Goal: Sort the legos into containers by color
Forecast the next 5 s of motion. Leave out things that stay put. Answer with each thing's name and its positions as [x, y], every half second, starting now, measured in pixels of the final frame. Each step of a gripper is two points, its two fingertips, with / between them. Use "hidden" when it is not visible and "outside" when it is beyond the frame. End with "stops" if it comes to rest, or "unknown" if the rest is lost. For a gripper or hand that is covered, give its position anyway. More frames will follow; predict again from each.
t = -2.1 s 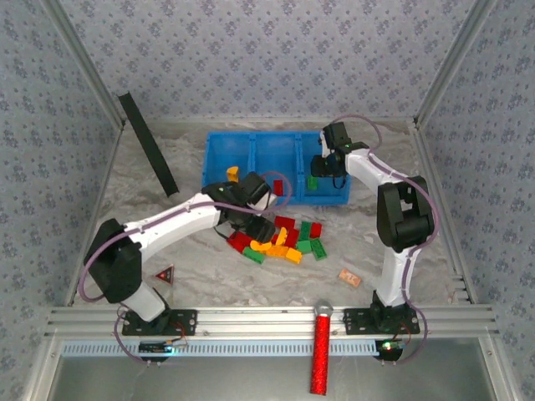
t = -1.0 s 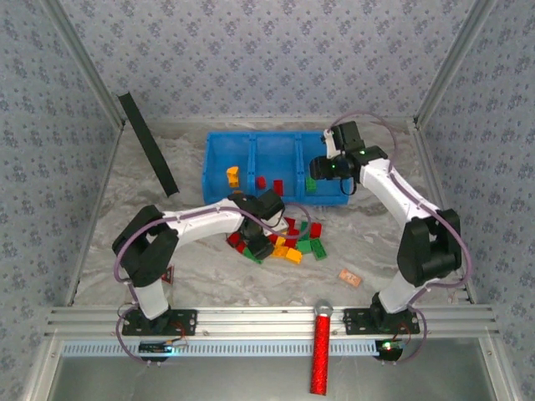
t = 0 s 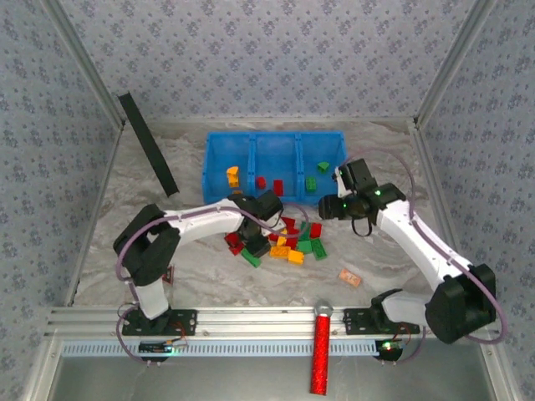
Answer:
orange lego brick: hidden hidden hidden [227, 171] [226, 175] [225, 180] stops
robot's left gripper: [253, 242]/[260, 251] [241, 207]/[250, 214] [228, 168]/[238, 170] [223, 172]/[234, 174] [221, 169]/[233, 170] [219, 169]/[234, 170] [220, 160]/[235, 161] [208, 165]/[225, 166] [209, 217]/[227, 221] [218, 236]/[235, 240] [226, 247]/[243, 250]
robot's right gripper: [324, 210]/[341, 209] [311, 247]/[332, 245] [310, 258]/[330, 253] [313, 257]/[334, 253] [314, 256]/[335, 252] [313, 255]/[333, 250] [314, 254]/[325, 252] [322, 238]/[331, 237] [318, 182]/[327, 181] [313, 172]/[322, 171] [312, 174]/[324, 174]

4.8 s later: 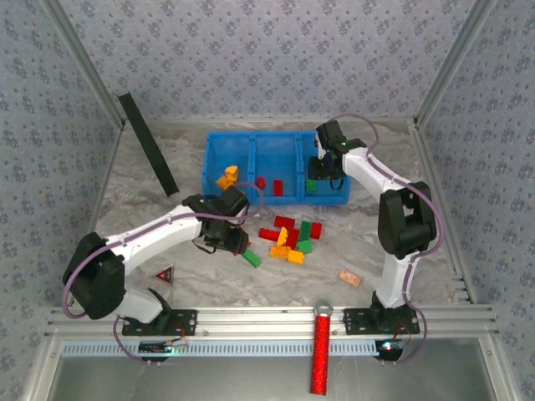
orange lego brick: [279, 251] [279, 251] [279, 251] hidden hidden hidden hidden hidden [237, 192] [233, 182] [232, 174]
robot's left gripper: [224, 244]/[241, 248] [230, 251]/[247, 253] [242, 255]/[260, 255] [266, 243]/[282, 251] [275, 246]/[287, 258] [277, 253]/[288, 266] [274, 256]/[285, 267] [271, 246]/[279, 252] [238, 196]/[249, 199] [221, 176]/[231, 176] [228, 167]/[237, 166]
robot's right gripper: [314, 174]/[324, 174] [311, 174]/[324, 174] [312, 176]/[325, 175] [316, 186]/[331, 185] [327, 199]/[344, 198] [331, 204]/[349, 204] [332, 204]/[349, 204] [328, 213]/[346, 212] [304, 233]/[320, 228] [269, 231]/[281, 217] [263, 237]/[271, 221]

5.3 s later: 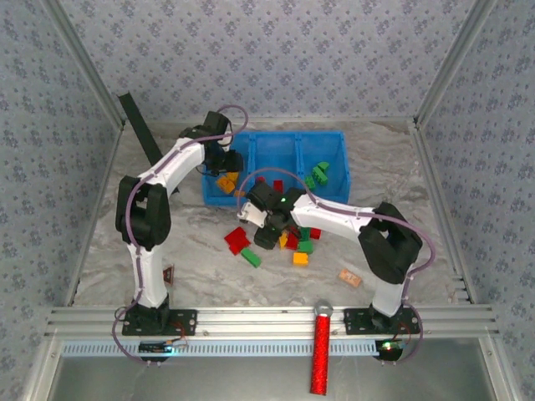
orange lego brick: [232, 172] [236, 180] [239, 189] [239, 189] [239, 189] [239, 189] [239, 189] hidden hidden hidden hidden
robot's left gripper: [226, 171]/[238, 169] [224, 167]/[239, 166] [216, 150]/[233, 148] [191, 168]/[211, 168] [175, 213]/[197, 217] [178, 228]/[200, 233] [189, 232]/[213, 238] [218, 229]/[239, 238] [227, 227]/[246, 236] [228, 227]/[247, 235] [227, 231]/[241, 236]
robot's right gripper: [263, 241]/[270, 225] [264, 244]/[271, 228] [265, 241]/[268, 235] [269, 221]/[272, 217] [273, 175]/[278, 171] [277, 166]/[282, 163] [275, 170]/[283, 165] [280, 168]/[294, 159] [300, 198]/[318, 189] [295, 215]/[313, 208] [291, 215]/[309, 207]

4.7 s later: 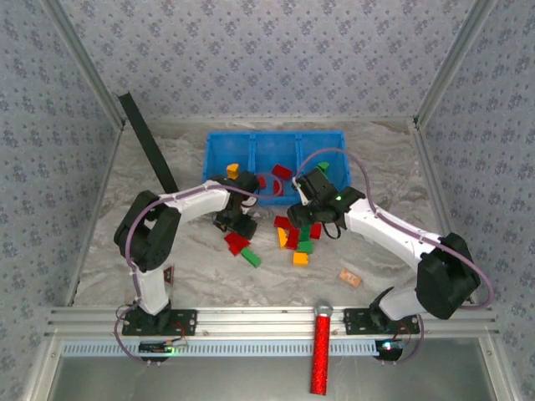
red lego brick: [235, 236] [228, 233] [221, 229] [208, 222] [208, 191] [266, 140] [274, 155] [283, 170] [283, 175] stops
robot's left gripper: [228, 228]/[246, 236] [227, 231]/[236, 234] [222, 230]/[230, 231] [206, 215]/[214, 216] [208, 181]/[216, 181] [267, 132]/[274, 133] [274, 148]/[281, 149] [280, 166]/[287, 166] [278, 170]/[290, 170] [276, 160]/[291, 161] [276, 133]/[293, 135]
robot's right gripper: [295, 216]/[312, 209] [284, 220]/[302, 210] [256, 253]/[270, 238] [245, 265]/[259, 250] [242, 269]/[255, 253] [243, 271]/[256, 255] [242, 271]/[255, 254] [242, 272]/[255, 254] [242, 272]/[255, 254] [243, 271]/[251, 259] [245, 269]/[249, 263]

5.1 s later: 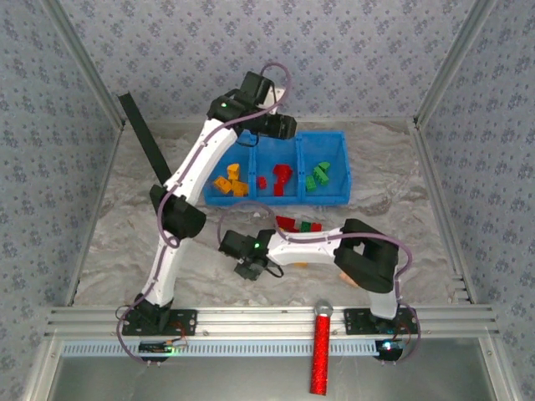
long green lego brick: hidden [287, 221] hidden hidden [321, 187] hidden hidden hidden hidden hidden [325, 185]
curved orange lego piece: [283, 237] [283, 237] [283, 237] [283, 237] [283, 237] [282, 237] [282, 237] [280, 237] [272, 236] [269, 233] hidden
robot's left gripper: [274, 128]/[291, 131] [236, 124]/[256, 131] [213, 193]/[233, 200] [213, 230]/[232, 237] [225, 238]/[245, 244] [257, 230]/[277, 233] [269, 235]/[288, 236] [271, 239]/[286, 240] [270, 239]/[278, 239] [265, 232]/[271, 232] [237, 188]/[244, 187]
robot's right gripper: [248, 268]/[252, 262] [283, 226]/[289, 222] [328, 192]/[336, 191] [321, 181]/[328, 179] [318, 186]/[326, 183] [317, 184]/[327, 181] [318, 176]/[329, 173] [324, 191]/[336, 188] [322, 199]/[335, 196] [315, 217]/[328, 214] [288, 225]/[303, 219]

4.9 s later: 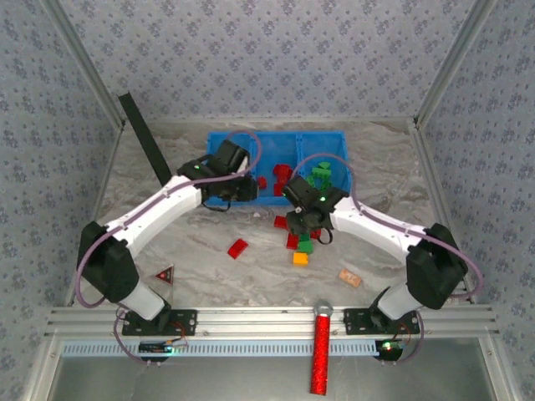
red lego brick: [284, 222] [284, 222] [284, 222] hidden hidden [285, 221] [284, 205] [282, 185] [280, 169] stops
robot's left gripper: [247, 193]/[253, 193] [225, 180]/[231, 179] [229, 179]/[238, 178] [227, 178]/[242, 176] [225, 169]/[241, 168] [211, 171]/[229, 170] [193, 202]/[212, 203] [202, 220]/[222, 222] [230, 250]/[251, 255] [256, 258]/[278, 267] [278, 258]/[302, 266]
robot's right gripper: [295, 225]/[309, 221] [276, 224]/[286, 211] [281, 225]/[289, 210] [284, 229]/[292, 214] [283, 229]/[291, 215] [284, 227]/[288, 220] [276, 204]/[281, 198] [276, 163]/[282, 158] [274, 158]/[280, 154] [273, 159]/[281, 154] [268, 161]/[279, 154]

